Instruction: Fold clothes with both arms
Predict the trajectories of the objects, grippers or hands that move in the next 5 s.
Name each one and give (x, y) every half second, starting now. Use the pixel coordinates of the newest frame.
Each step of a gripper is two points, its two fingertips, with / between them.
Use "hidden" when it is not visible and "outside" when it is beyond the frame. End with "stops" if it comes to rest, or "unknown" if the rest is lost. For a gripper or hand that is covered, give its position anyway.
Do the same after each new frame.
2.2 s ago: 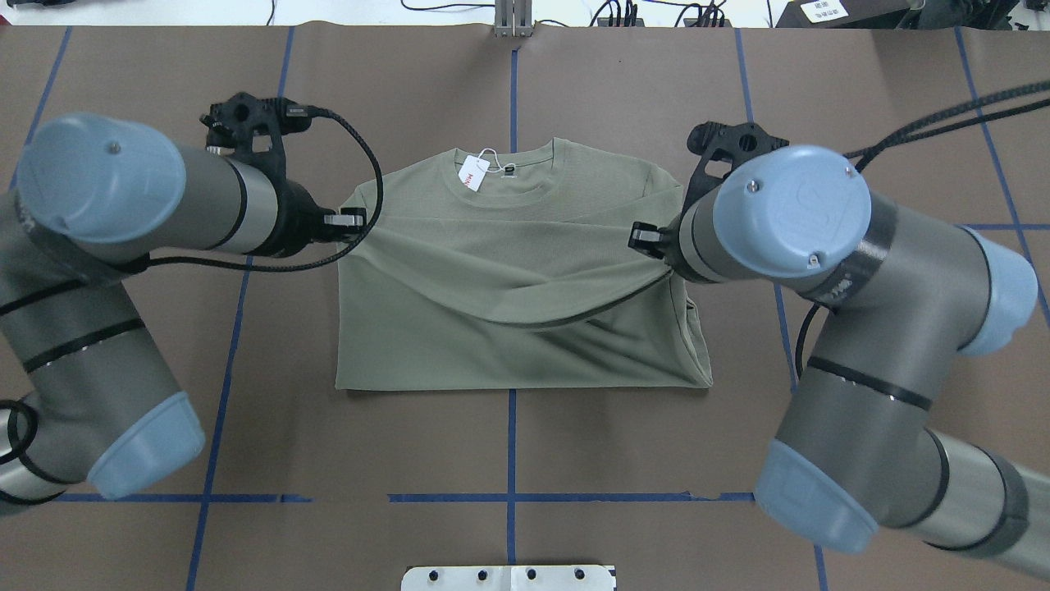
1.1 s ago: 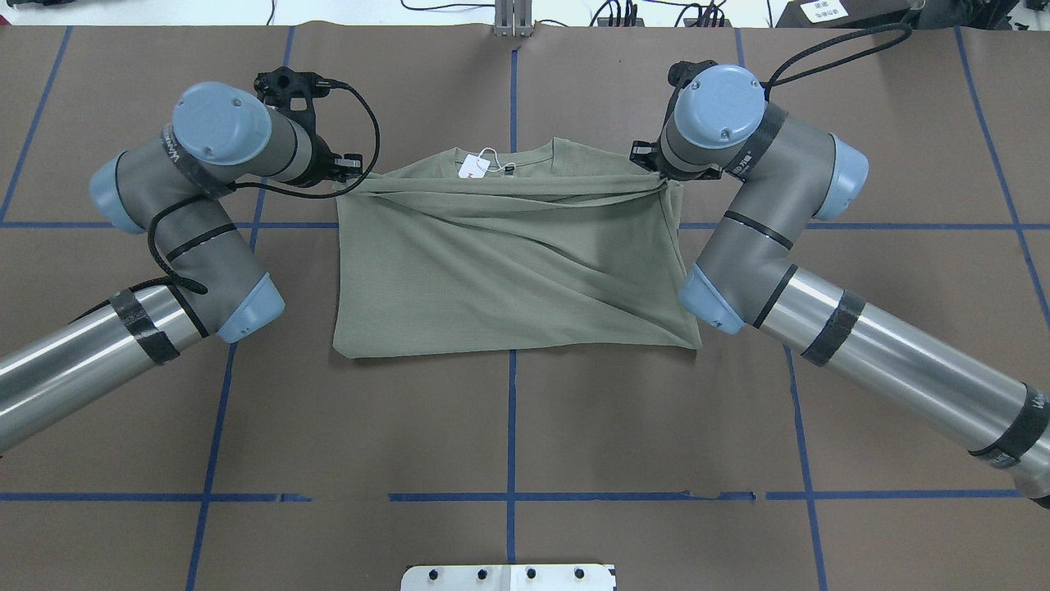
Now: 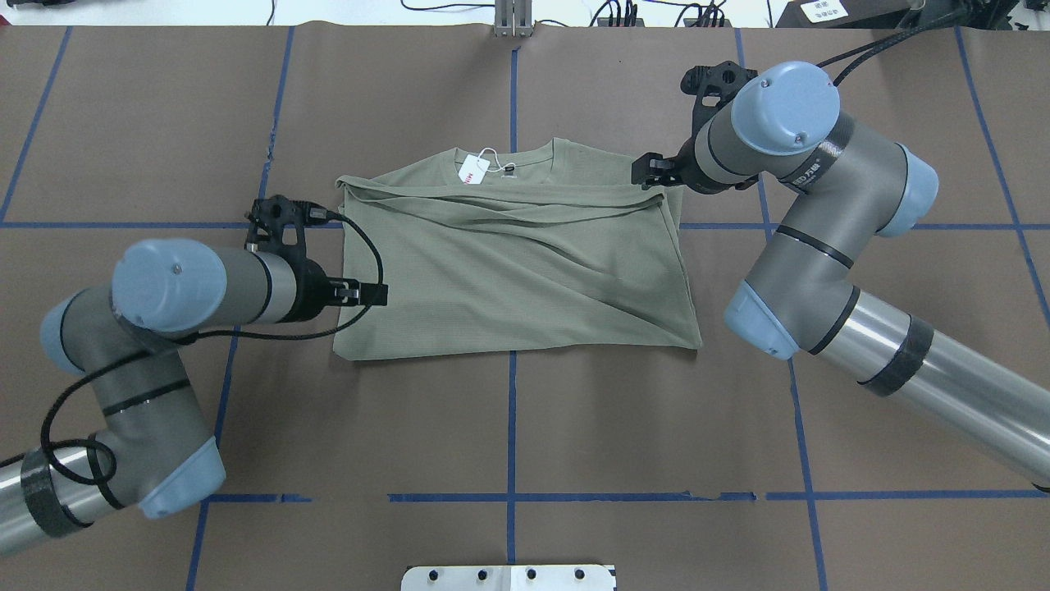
olive green shirt: (515, 254) (515, 254) (515, 254) (513, 254) (485, 250) (432, 236) (396, 202) (389, 195) stops
robot's left gripper: (333, 298)/(387, 303) (336, 339)/(385, 340) (338, 342)/(380, 343) (360, 341)/(363, 341) (300, 280)/(302, 280) (252, 158)/(254, 159) (246, 89)/(250, 91) (232, 105)/(274, 117) (229, 118)/(281, 129) (234, 126)/(286, 137) (234, 128)/(286, 139)
robot's right gripper: (646, 184)/(705, 187) (643, 186)/(703, 189) (643, 186)/(702, 190) (641, 188)/(701, 191) (636, 193)/(695, 196) (627, 199)/(687, 201) (611, 209)/(671, 212) (533, 209)/(591, 219) (508, 235)/(545, 252) (511, 247)/(544, 262) (513, 249)/(542, 262)

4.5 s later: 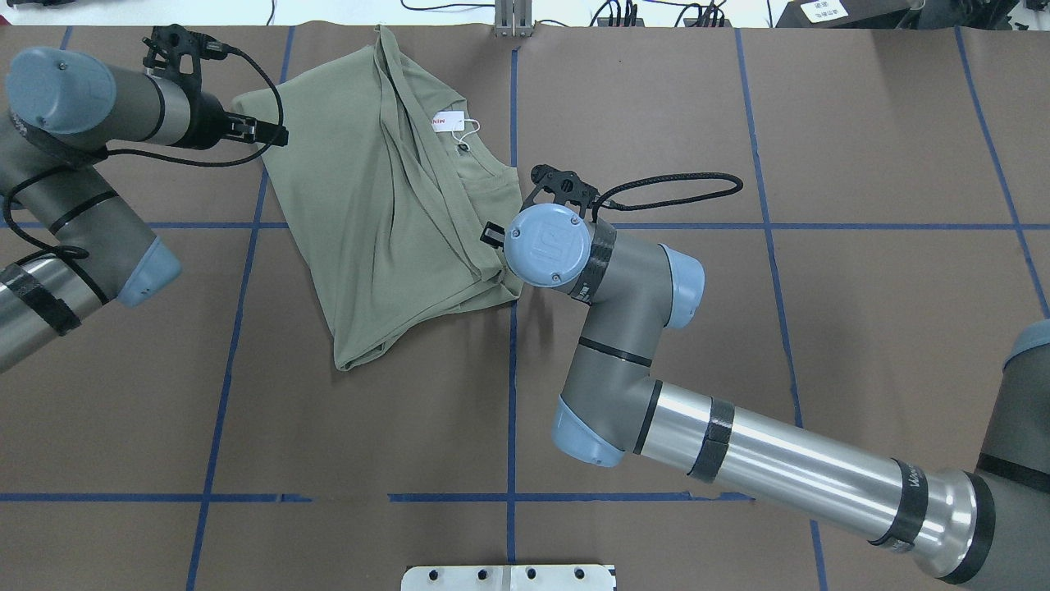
olive green shirt: (389, 195) (389, 195) (389, 195) (389, 195) (389, 196) (389, 197) (410, 223) (453, 281) (469, 310) stops
robot's right gripper: (511, 246)/(544, 262) (513, 249)/(542, 262) (512, 251)/(538, 263) (510, 258)/(535, 269) (515, 261)/(530, 268) (521, 264)/(521, 264) (546, 304)/(546, 304) (569, 416)/(569, 416) (569, 448)/(586, 453) (523, 401)/(586, 404) (472, 335)/(530, 336)

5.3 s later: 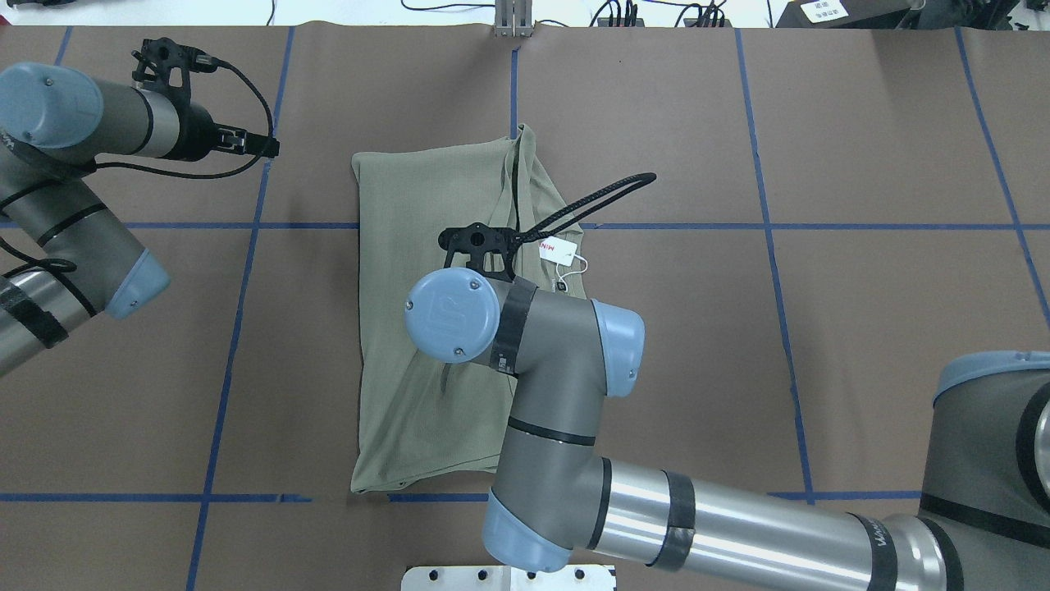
robot's right gripper: (481, 310)/(506, 310) (477, 297)/(501, 297) (482, 297)/(499, 297) (485, 298)/(499, 297) (488, 297)/(501, 296) (495, 292)/(509, 291) (504, 286)/(504, 286) (535, 271)/(535, 271) (594, 287)/(596, 287) (548, 302)/(589, 299) (511, 368)/(574, 364)

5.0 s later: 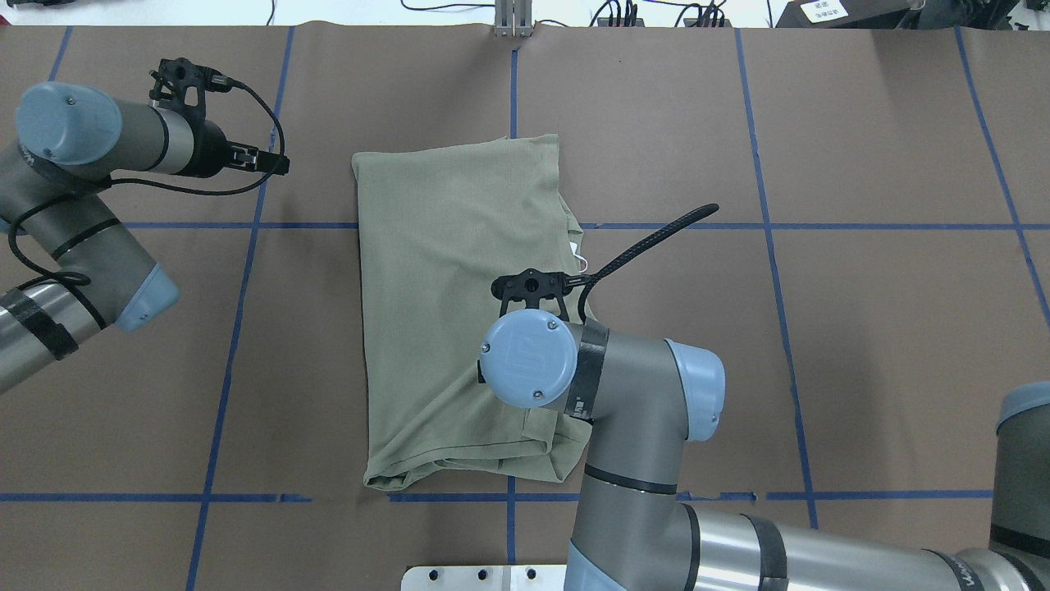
robot's left gripper: (237, 153)/(287, 165) (238, 154)/(288, 166) (238, 155)/(288, 167) (239, 156)/(289, 168) (239, 156)/(290, 168) (240, 156)/(290, 168) (247, 155)/(298, 165) (239, 198)/(290, 204) (287, 312)/(343, 303) (335, 413)/(389, 392) (347, 461)/(401, 441)
robot's right gripper: (510, 372)/(574, 367) (510, 403)/(555, 396) (521, 410)/(555, 403) (544, 407)/(545, 407) (573, 410)/(574, 410) (595, 415)/(601, 414) (558, 410)/(606, 403) (539, 398)/(606, 397) (550, 371)/(614, 386) (565, 355)/(626, 376) (567, 351)/(628, 372)

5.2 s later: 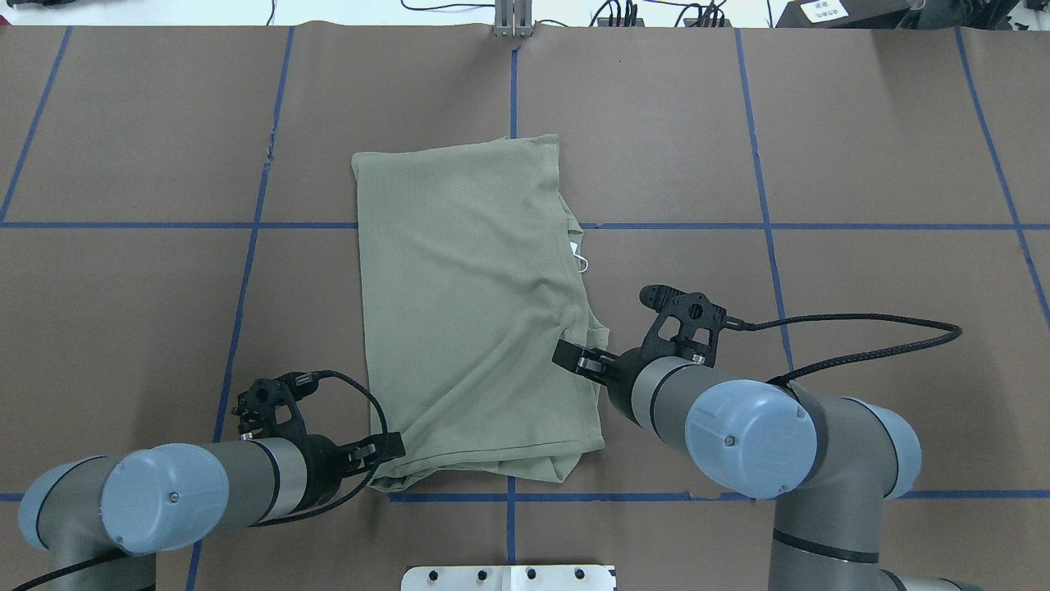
robot's left gripper: (352, 470)/(403, 451) (364, 476)/(408, 460) (390, 466)/(396, 464) (394, 461)/(396, 460) stops
robot's right gripper: (568, 351)/(629, 371) (568, 351)/(629, 372) (570, 351)/(629, 373) (570, 386)/(617, 412) (561, 421)/(611, 448) (542, 418)/(589, 443) (545, 418)/(588, 442) (544, 419)/(584, 440) (544, 415)/(580, 436) (549, 406)/(564, 415) (556, 406)/(561, 409)

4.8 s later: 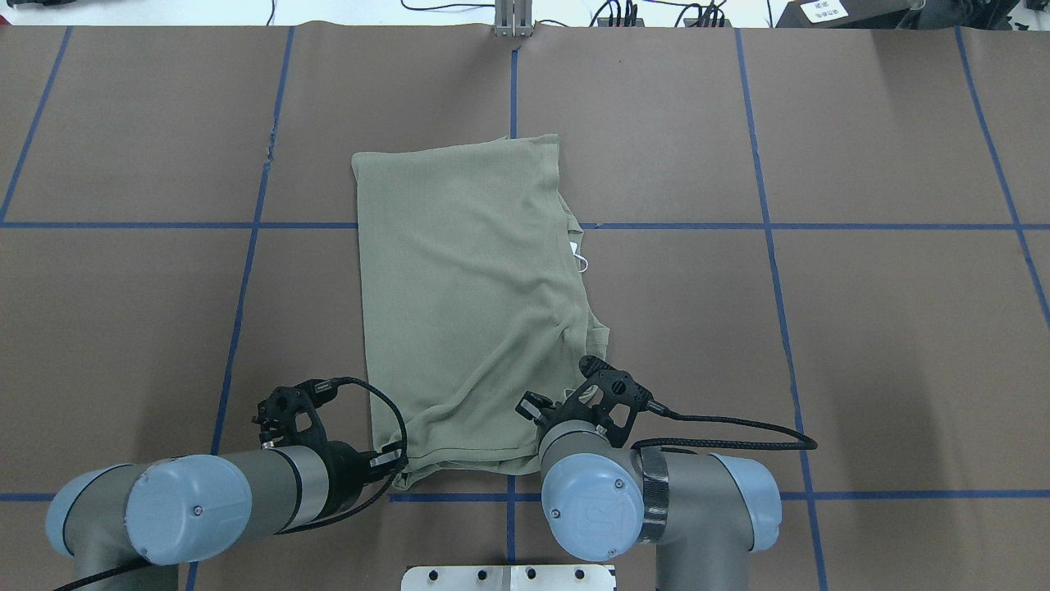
olive green shirt: (476, 310) (477, 317) (484, 357) (485, 367) (488, 354) (484, 335) stops
robot's left gripper: (399, 460)/(401, 459) (402, 453)/(405, 453) (379, 478)/(382, 477) (382, 482)/(385, 481) (406, 359)/(409, 359) (382, 275)/(384, 274) (378, 269)/(380, 269) (371, 267)/(388, 266) (338, 248)/(398, 250) stops
robot's right gripper: (556, 408)/(561, 411) (562, 405)/(567, 408) (598, 436)/(604, 440) (600, 446)/(607, 450) (568, 338)/(573, 341) (556, 281)/(561, 284) (559, 262)/(563, 264) (554, 255)/(575, 264) (526, 248)/(581, 268) (518, 263)/(563, 283) (546, 260)/(547, 261)

